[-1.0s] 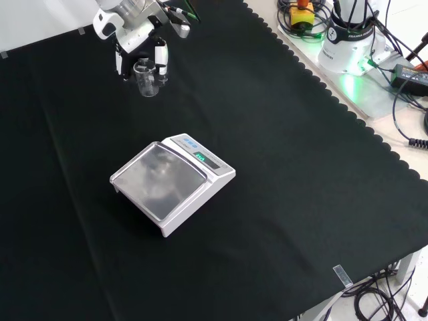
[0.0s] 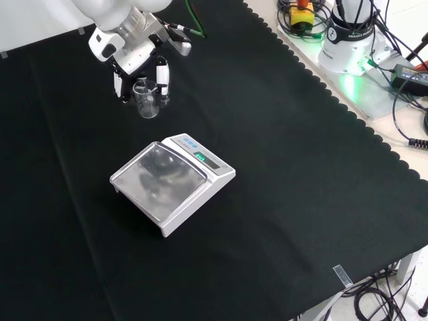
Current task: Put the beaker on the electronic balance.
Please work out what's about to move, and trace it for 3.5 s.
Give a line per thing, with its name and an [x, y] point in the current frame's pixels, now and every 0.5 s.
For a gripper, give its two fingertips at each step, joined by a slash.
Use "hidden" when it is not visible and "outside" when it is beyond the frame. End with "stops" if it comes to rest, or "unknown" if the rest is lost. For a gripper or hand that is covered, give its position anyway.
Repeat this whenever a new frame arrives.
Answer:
clear glass beaker: [146, 98] [145, 107] [145, 124] [157, 148] [166, 162] [166, 167] [165, 169] [165, 171]
robot gripper: [128, 100]/[163, 102] [126, 107]/[163, 110] [126, 126]/[163, 126] [140, 155]/[173, 150] [150, 169]/[182, 161] [148, 169]/[185, 159] [145, 167]/[188, 154] [143, 165]/[189, 151]

